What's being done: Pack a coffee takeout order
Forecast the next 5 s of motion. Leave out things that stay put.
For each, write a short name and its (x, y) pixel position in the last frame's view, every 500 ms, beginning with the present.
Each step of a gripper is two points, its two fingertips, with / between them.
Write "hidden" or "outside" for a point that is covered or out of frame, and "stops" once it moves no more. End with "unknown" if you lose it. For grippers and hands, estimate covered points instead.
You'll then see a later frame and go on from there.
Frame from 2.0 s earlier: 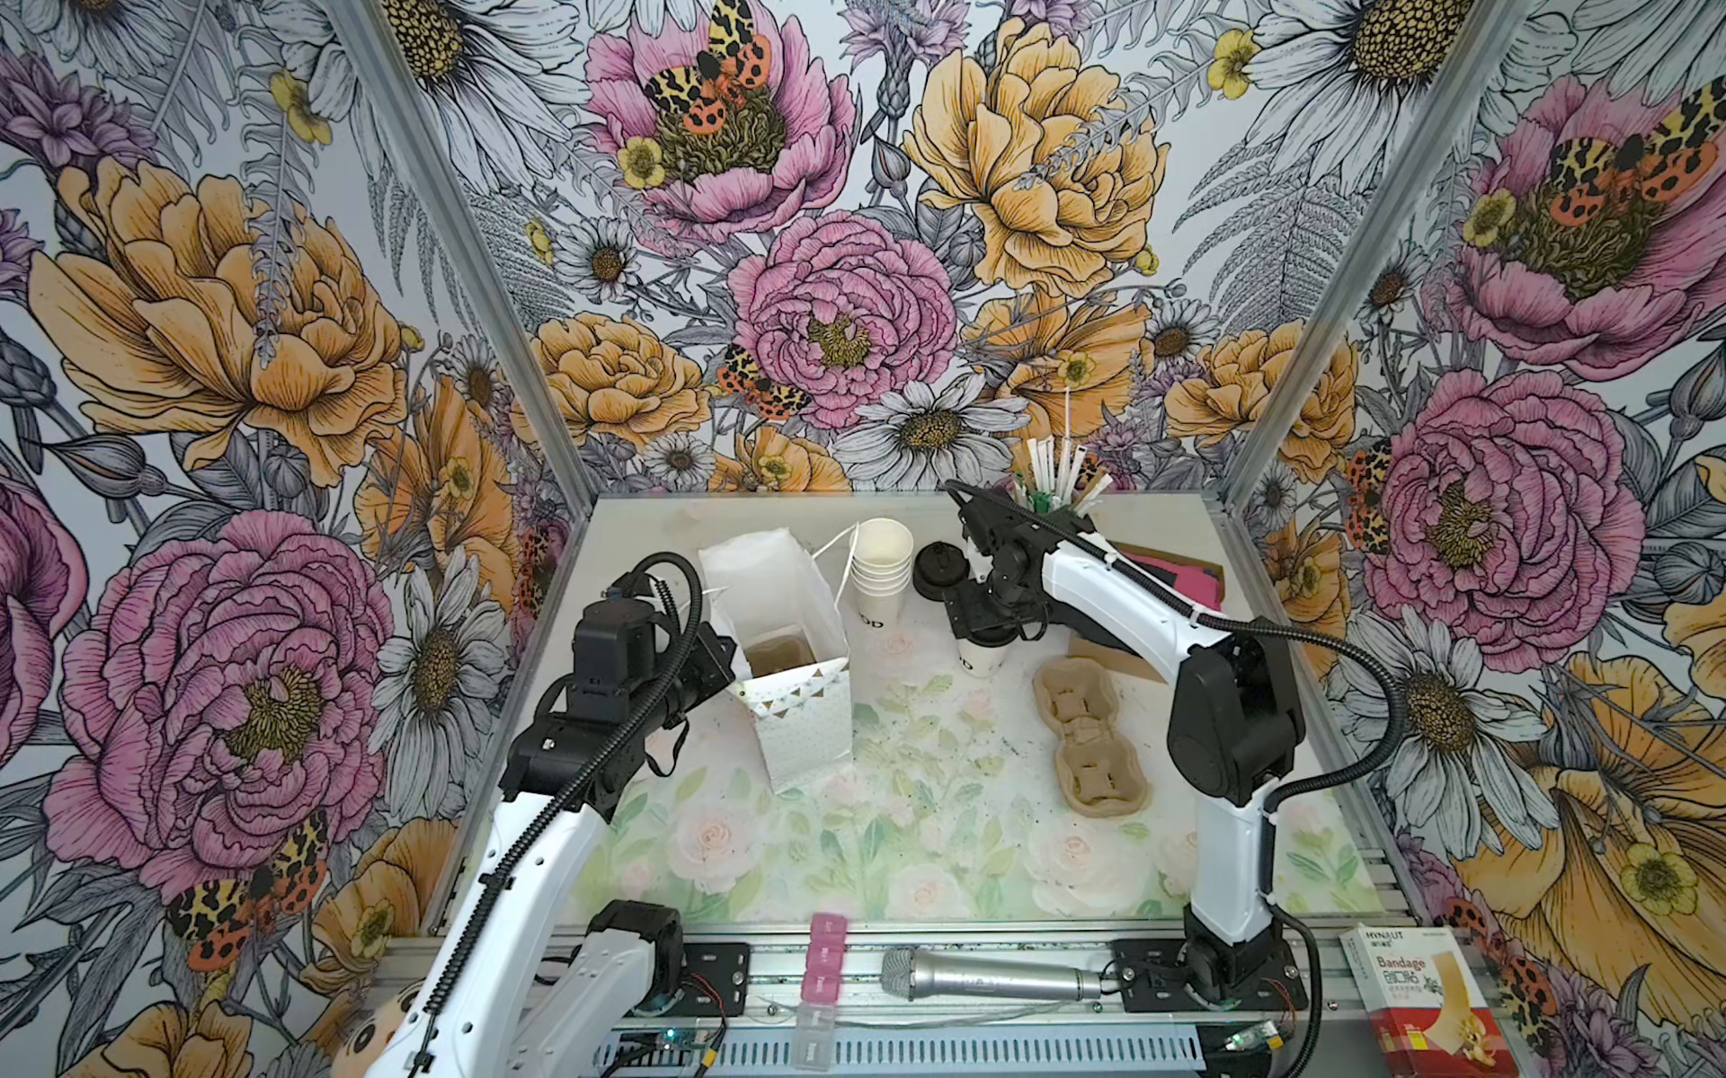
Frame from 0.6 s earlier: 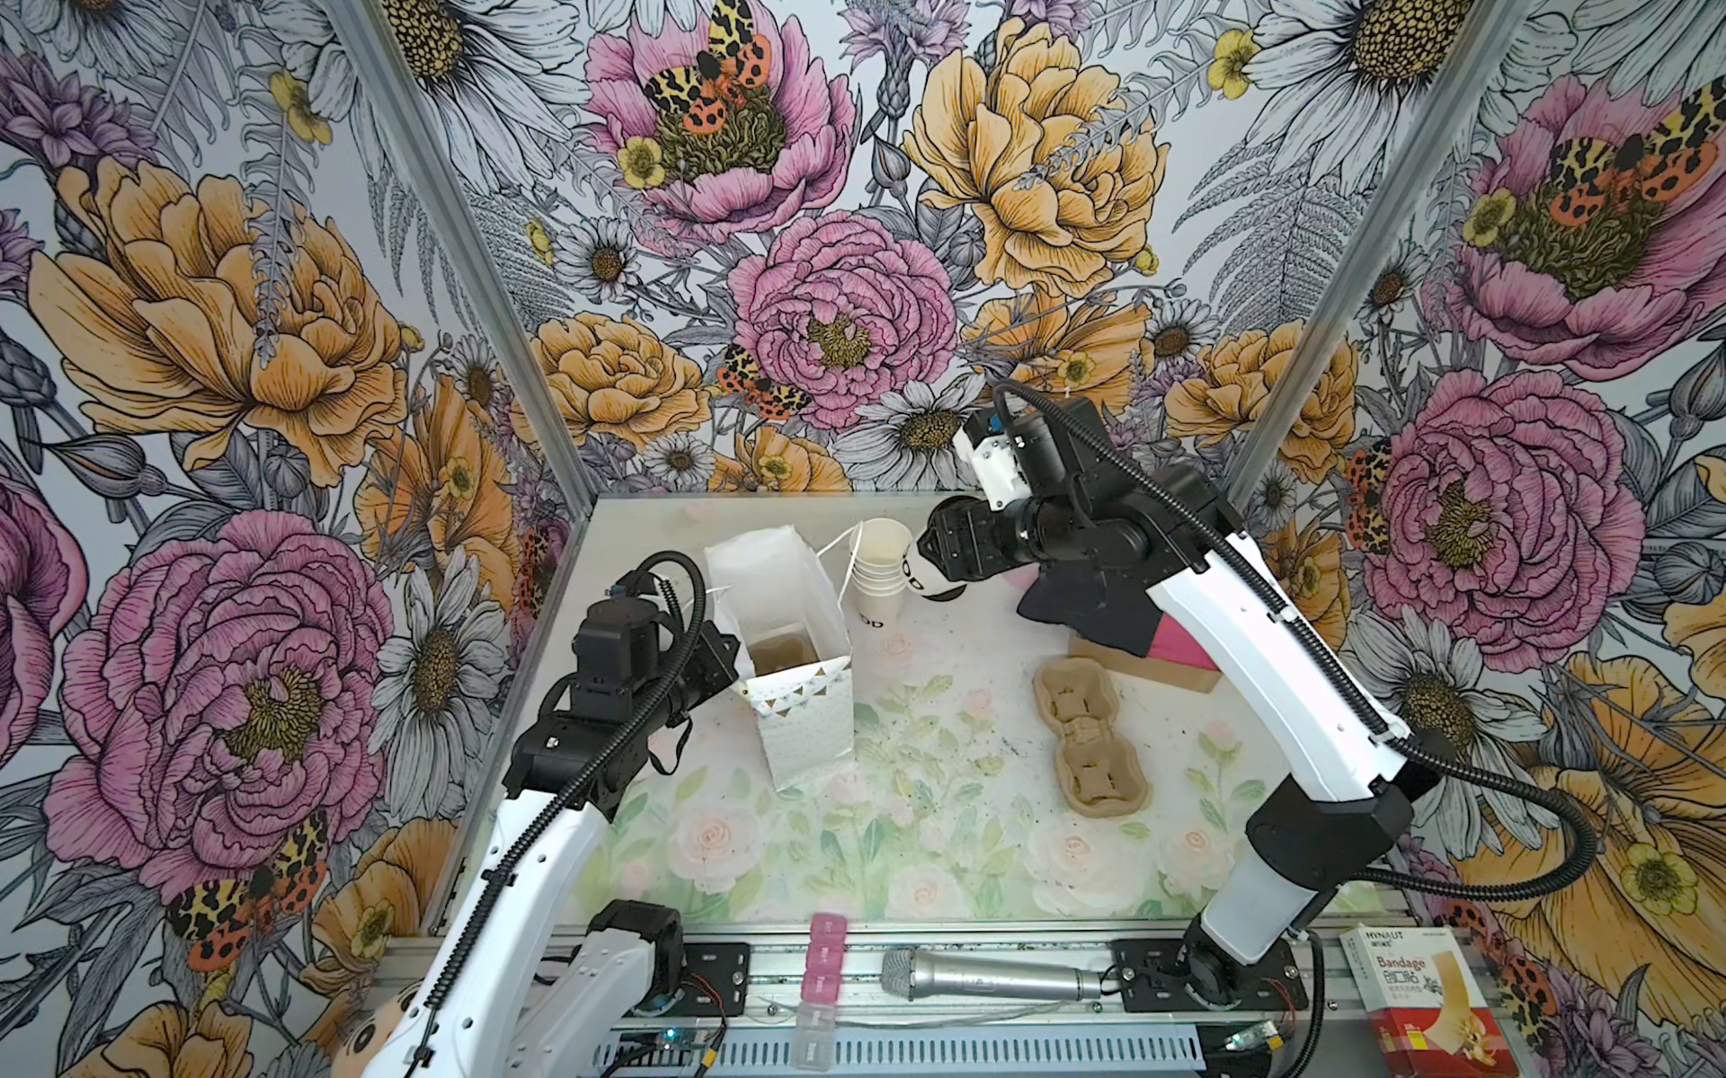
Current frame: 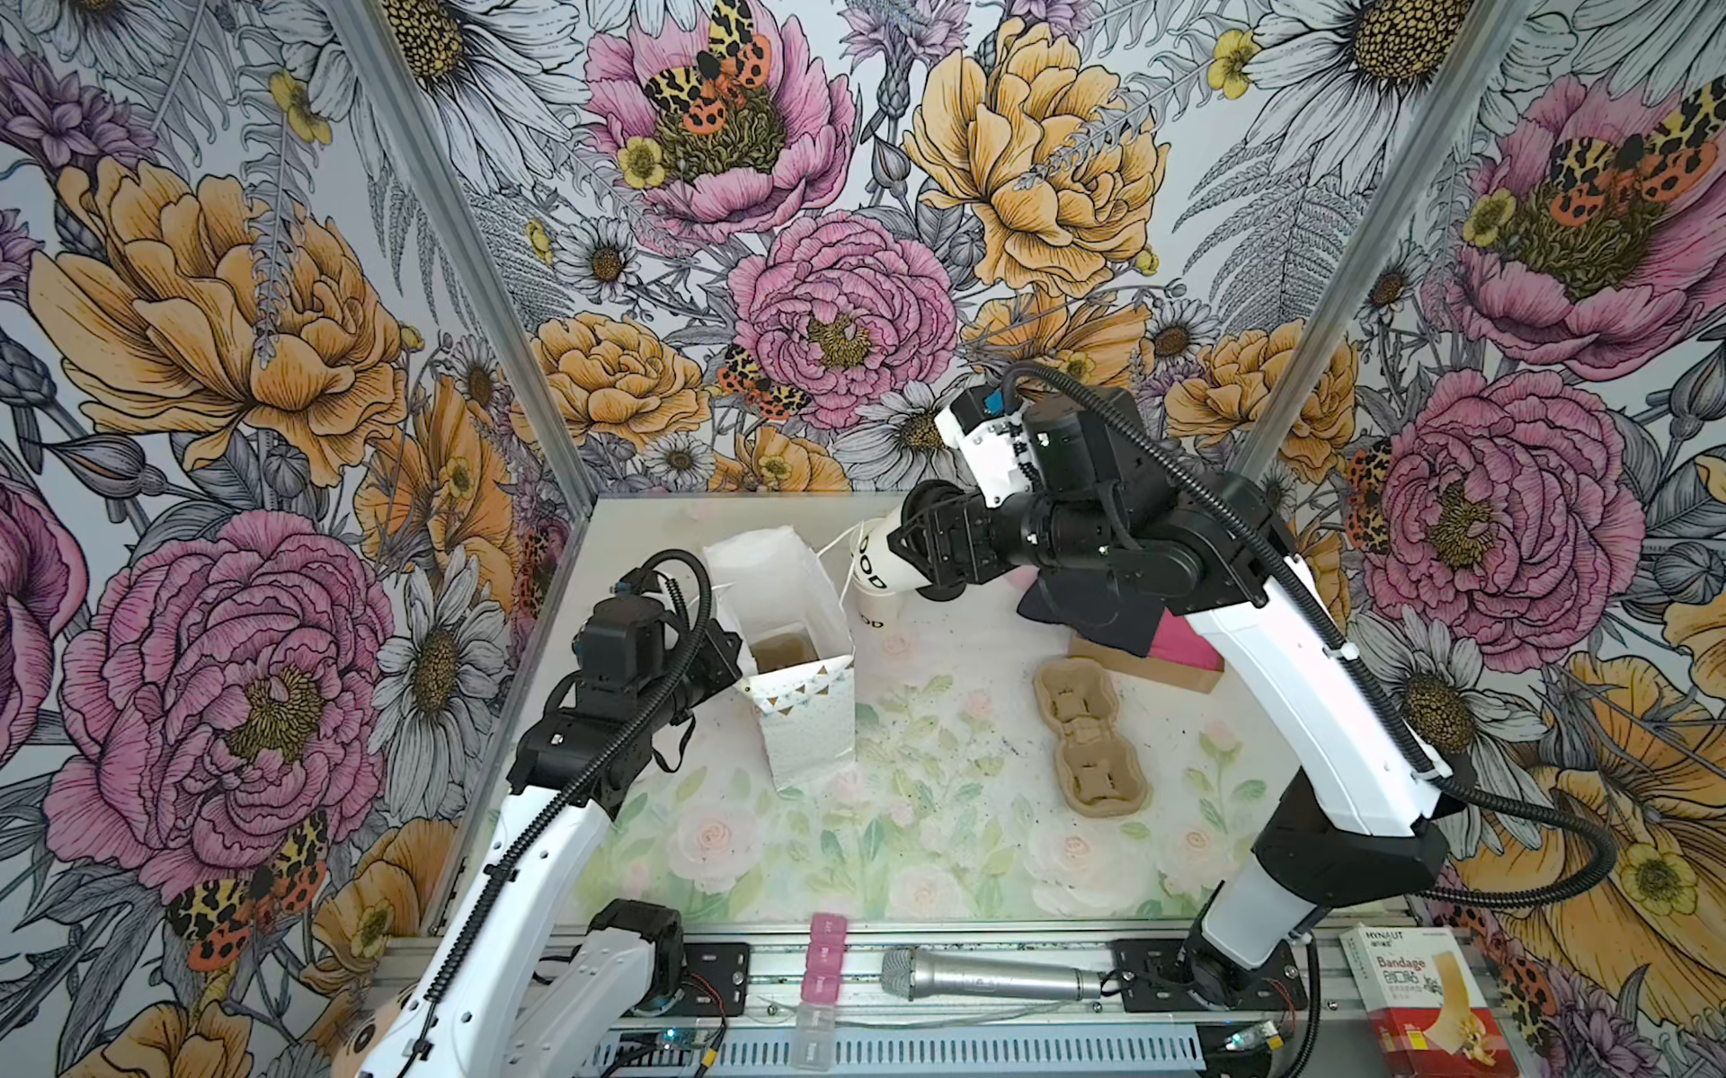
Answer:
white coffee cup with black lid: (901, 544) (833, 582) (802, 612) (788, 628) (786, 646) (790, 663) hidden hidden hidden hidden hidden
robot's right gripper: (892, 543)/(951, 520) (820, 578)/(878, 547) (779, 606)/(837, 574) (765, 622)/(823, 590) (764, 634)/(819, 604) (772, 662)/(825, 632) (795, 674)/(849, 646) (803, 671)/(859, 646) (811, 696)/(864, 666) stops

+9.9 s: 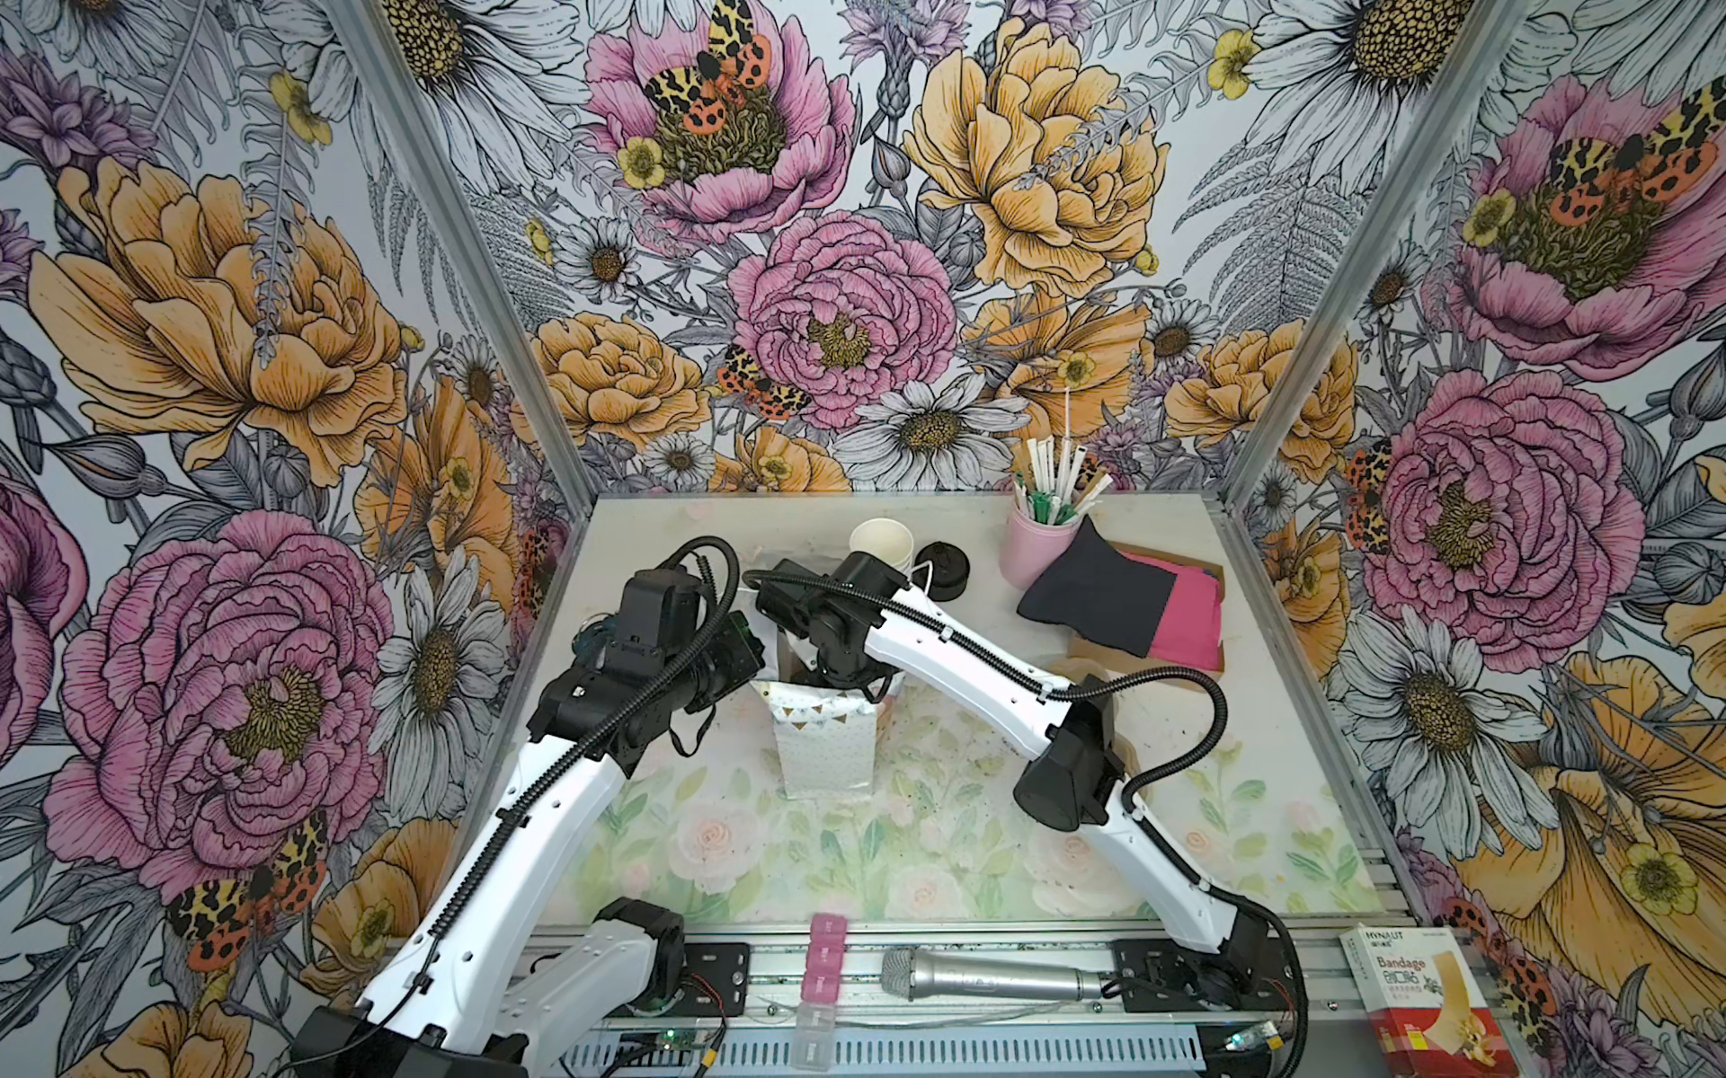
robot's right gripper: (813, 734)/(860, 702) (811, 735)/(862, 701) (802, 731)/(865, 699) (804, 737)/(867, 704) (800, 736)/(863, 704) (805, 722)/(858, 697) (802, 716)/(867, 686) (792, 688)/(860, 660) (782, 659)/(851, 634) (788, 648)/(850, 629) (790, 620)/(856, 604)

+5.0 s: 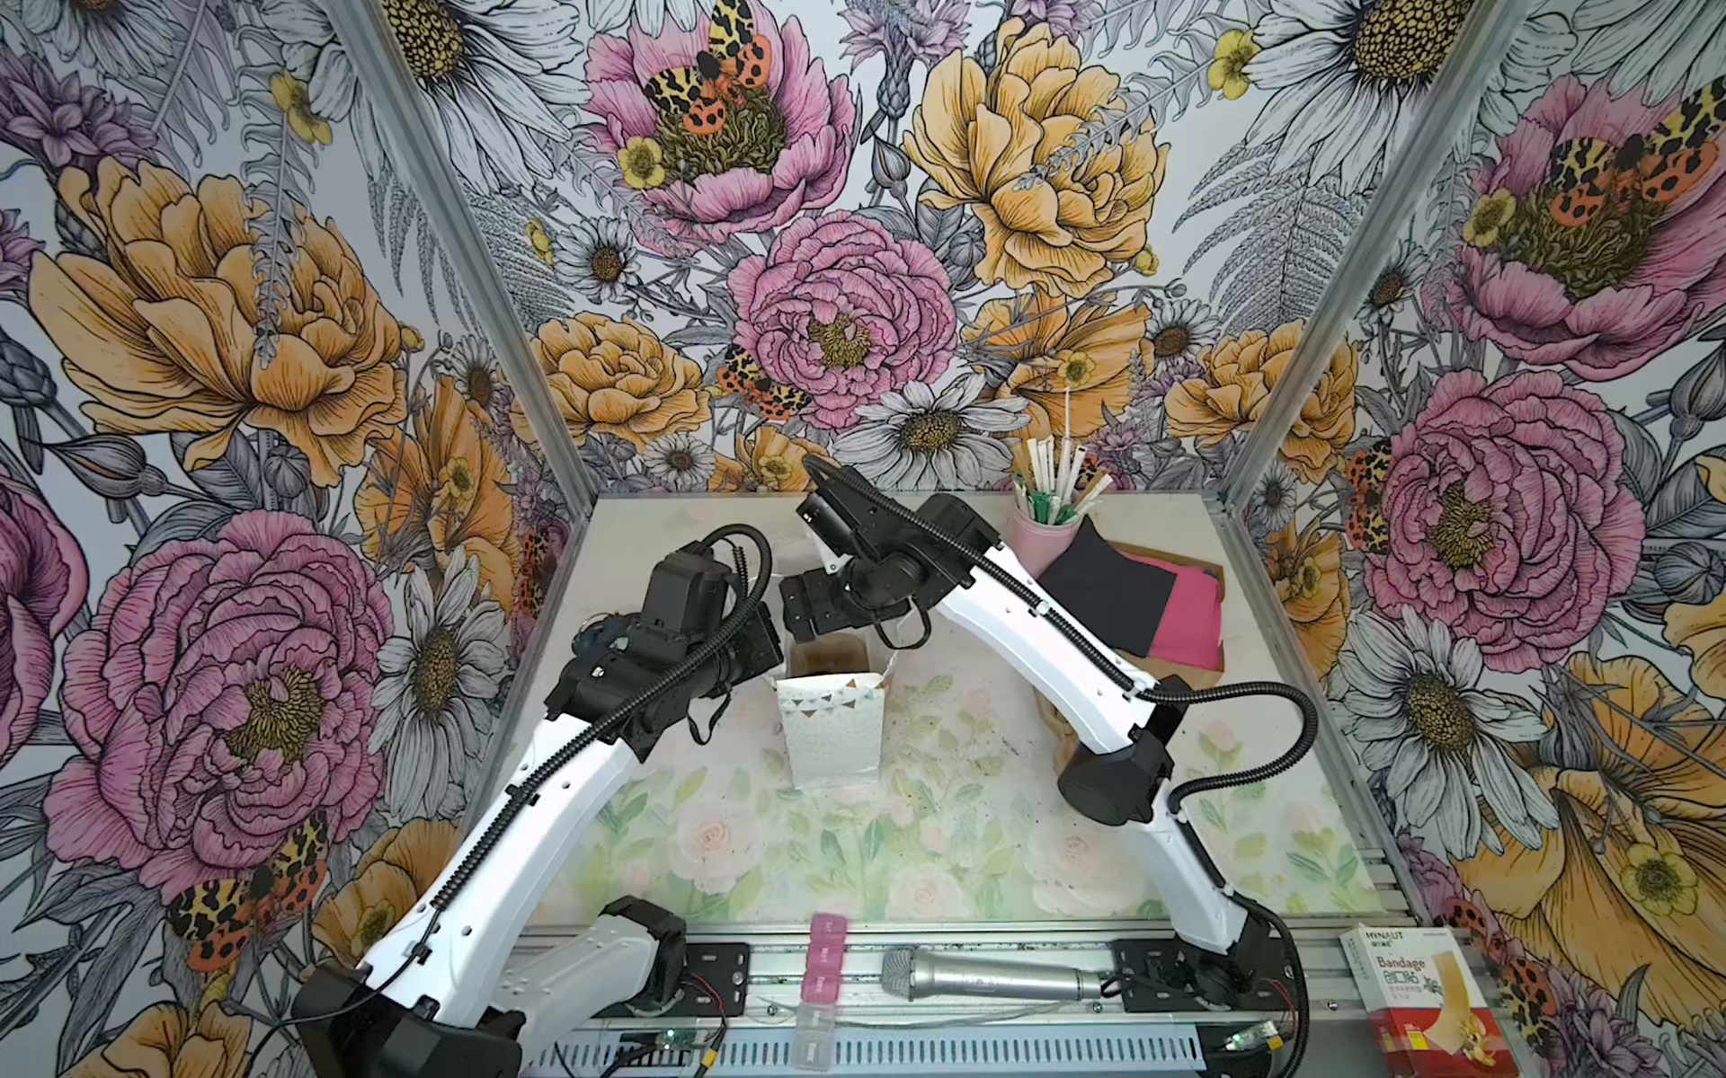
white wrapped straw: (1046, 499) (1046, 499) hidden (1046, 499) (1046, 502) (1046, 505) (1051, 505) (1073, 494) (1066, 439) (965, 430) (856, 495)
robot's right gripper: (790, 620)/(856, 604) (790, 538)/(863, 527) (962, 433)/(1034, 439) (1059, 458)/(1107, 465) (1048, 491)/(1074, 494) (1059, 490)/(1064, 491) (1062, 486)/(1063, 486) (1101, 441)/(1102, 441) (1123, 372)/(1124, 372) (1029, 372)/(1030, 372) (908, 439)/(909, 439)

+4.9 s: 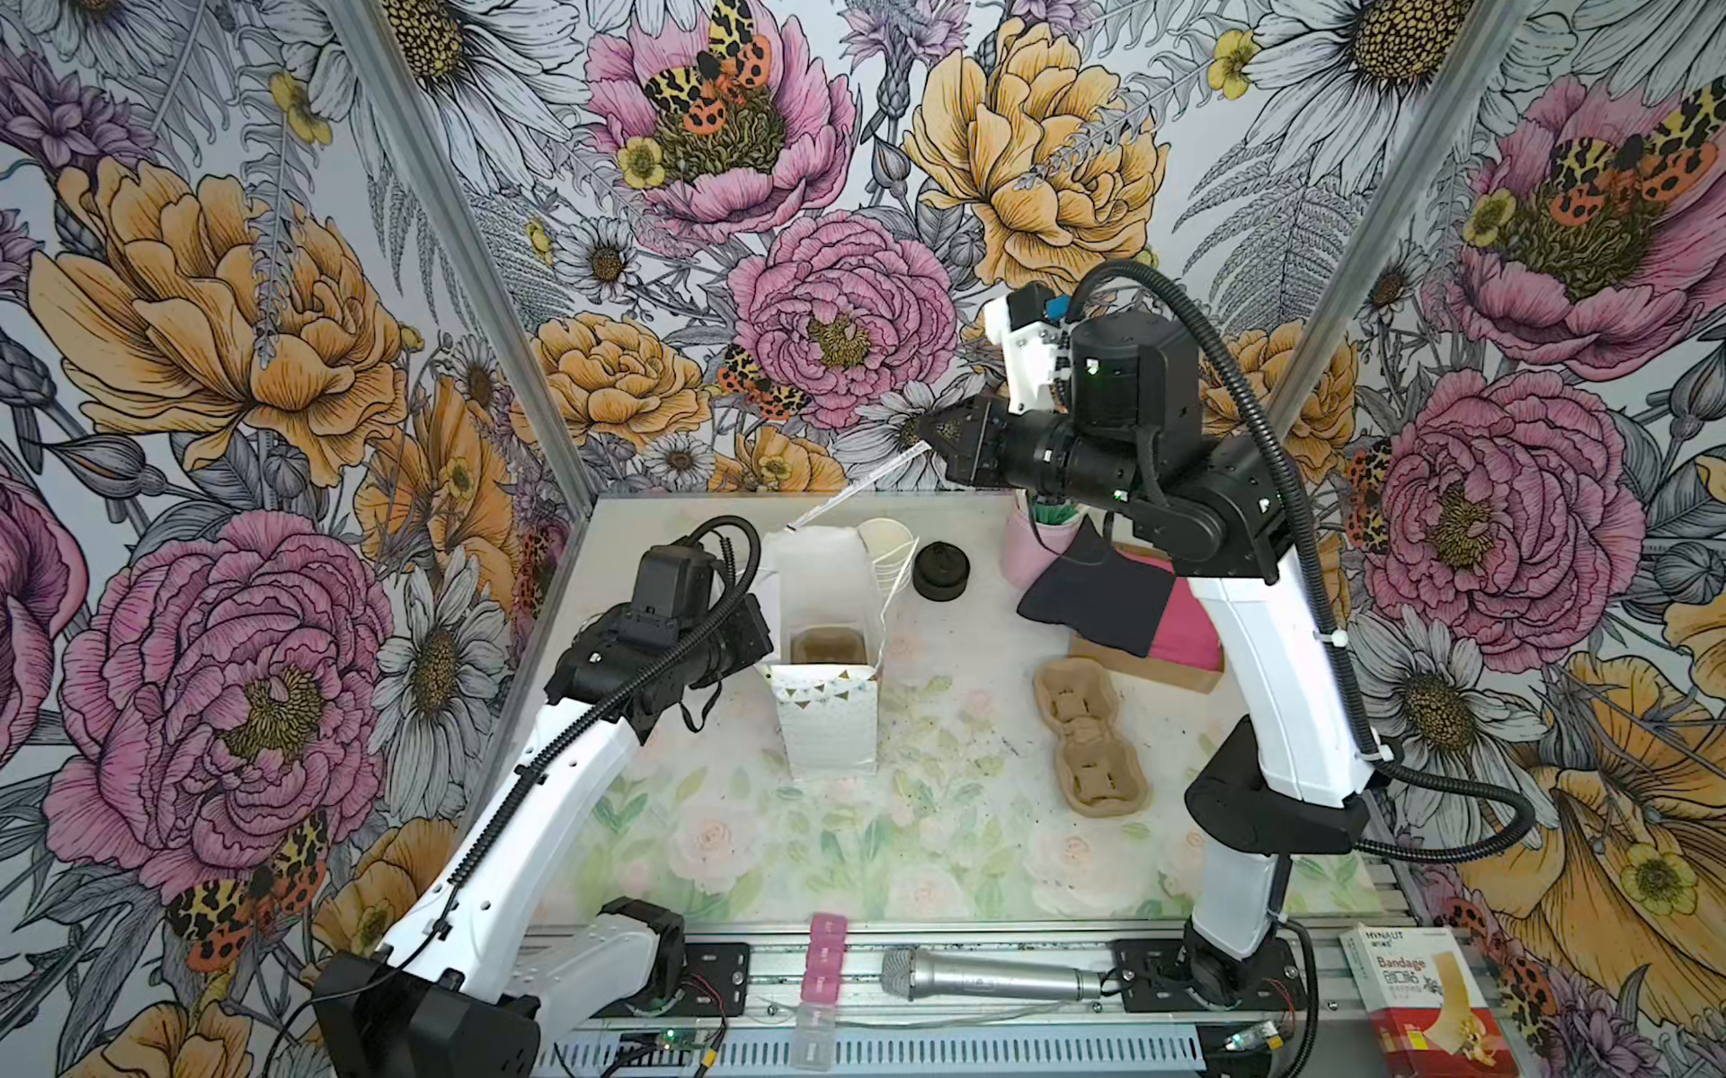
white wrapped straw: (860, 482) (839, 547) (814, 623) (823, 617) (832, 611) stops
robot's right gripper: (921, 423)/(923, 423) (881, 480)/(883, 480) (827, 551)/(828, 551) (789, 590)/(835, 575) (837, 478)/(901, 472) (1110, 434)/(1173, 453) (1095, 599)/(1142, 615) (1149, 606)/(1178, 629) (1138, 614)/(1159, 634) (1134, 620)/(1153, 638) (1138, 631)/(1142, 635)

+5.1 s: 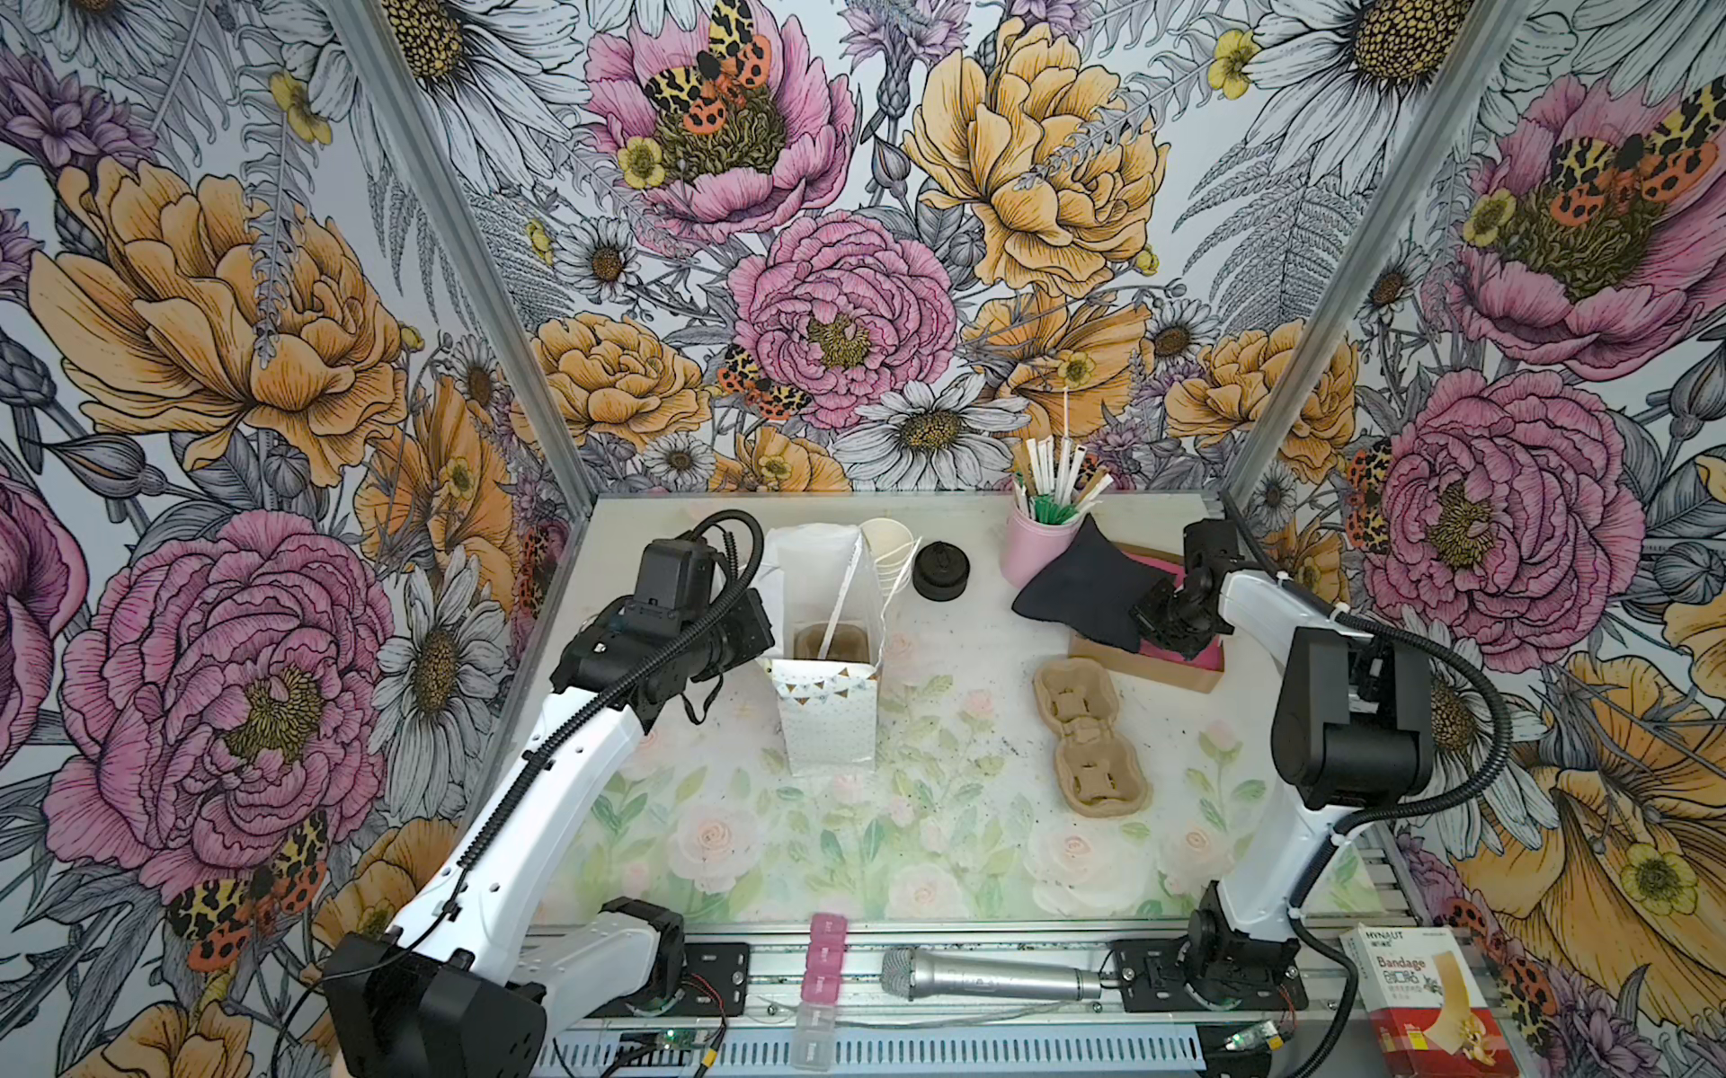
black napkin: (1089, 588) (1089, 582) (1092, 579) (1109, 595) (1122, 606) (1122, 606) (1121, 605) (1118, 601) (1170, 535) (1050, 456) (891, 446)
robot's right gripper: (1140, 633)/(1140, 634) (1149, 607)/(1150, 608) (1155, 595)/(1156, 596) (1202, 517)/(1203, 518) (1166, 567)/(1201, 607) (1153, 641)/(1189, 684) (1155, 655)/(1168, 672) (1162, 654)/(1162, 655) (1220, 496)/(1221, 497) (1084, 365)/(1084, 365) (904, 356)/(904, 356)

